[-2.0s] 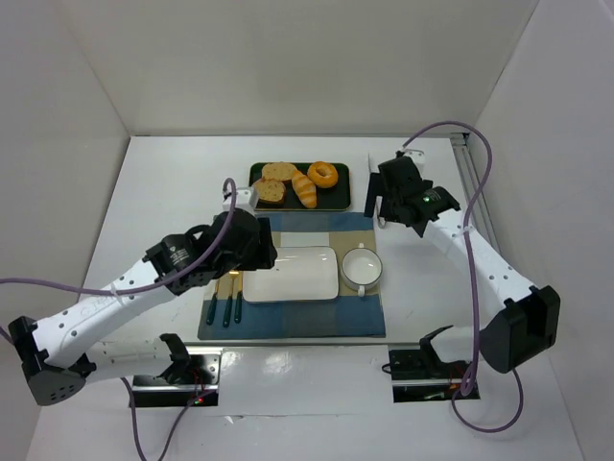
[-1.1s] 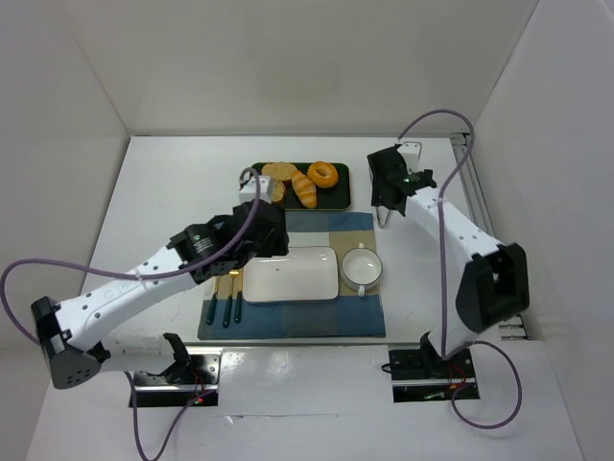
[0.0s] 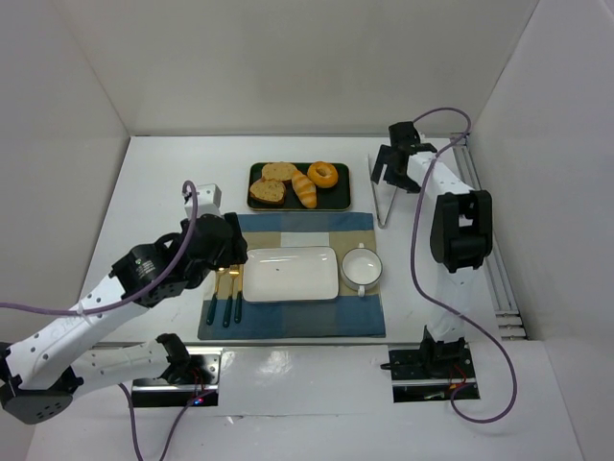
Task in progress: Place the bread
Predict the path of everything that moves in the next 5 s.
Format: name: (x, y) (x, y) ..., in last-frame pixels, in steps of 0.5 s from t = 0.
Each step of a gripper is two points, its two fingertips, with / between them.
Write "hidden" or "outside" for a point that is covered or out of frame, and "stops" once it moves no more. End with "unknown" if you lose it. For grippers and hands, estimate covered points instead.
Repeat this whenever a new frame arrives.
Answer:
metal tongs: (383, 190) (383, 190) (383, 190) (383, 190) (383, 190) (383, 193) (384, 197) (373, 184) (350, 174) (340, 197) (332, 209)
robot's left gripper: (219, 245)/(246, 241) (218, 247)/(245, 243) (219, 248)/(246, 244) (219, 252)/(246, 248) (218, 253)/(245, 249) (217, 253)/(245, 249) (214, 253)/(243, 248) (214, 253)/(242, 249) (208, 253)/(235, 248) stops
robot's right gripper: (380, 182)/(408, 191) (372, 197)/(399, 204) (371, 200)/(398, 207) (374, 195)/(401, 200) (370, 198)/(397, 202) (373, 200)/(392, 202) (378, 204)/(390, 206) (383, 172)/(396, 174) (350, 178)/(364, 179) (336, 219)/(349, 218) (329, 219)/(341, 217)

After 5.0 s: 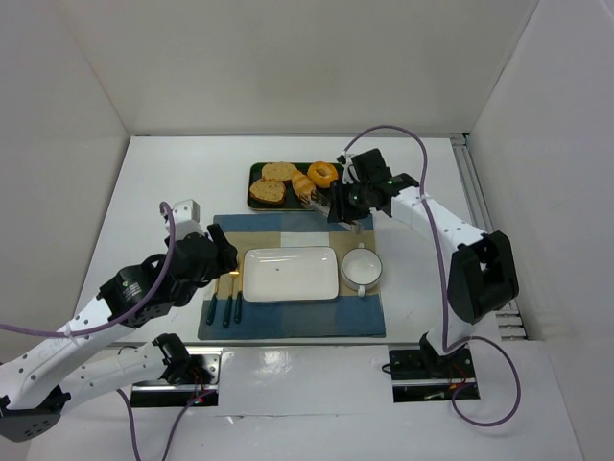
metal tongs: (332, 209) (328, 205) (328, 206) (328, 208) (328, 209) (330, 207) (330, 210) (328, 207) (327, 189) (332, 228) (329, 289)
croissant: (304, 188) (304, 185) (304, 185) (305, 185) (306, 185) (305, 186) (304, 186) (304, 186) (298, 160) (296, 201) (291, 271)
robot's left gripper: (209, 254)/(235, 247) (209, 254)/(235, 247) (209, 253)/(235, 247) (208, 254)/(235, 247) (208, 254)/(235, 247) (208, 254)/(235, 247) (208, 254)/(235, 247) (208, 254)/(235, 247) (209, 254)/(236, 247) (212, 246)/(240, 241) (215, 240)/(242, 233)
robot's right gripper: (328, 220)/(341, 218) (325, 213)/(341, 210) (324, 216)/(341, 213) (325, 220)/(342, 218) (326, 221)/(343, 218) (329, 218)/(346, 215) (328, 222)/(344, 219) (329, 217)/(339, 215) (325, 193)/(335, 191) (334, 240)/(344, 237) (333, 302)/(343, 297)

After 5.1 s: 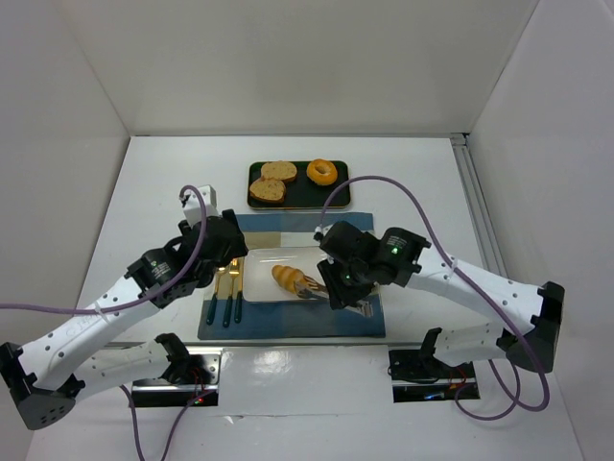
metal tongs: (329, 296) (335, 302) (332, 301) (317, 277) (334, 228) (380, 197) (415, 185) (414, 203) (407, 220) (404, 210) (403, 205)
robot's right gripper: (332, 304)/(343, 298) (338, 311)/(348, 306) (333, 313)/(352, 303) (315, 286)/(335, 277) (327, 239)/(349, 232) (377, 191)/(397, 191) (405, 199)/(422, 201) (404, 224)/(421, 227) (399, 230)/(416, 232) (392, 215)/(413, 217) (389, 212)/(418, 214)

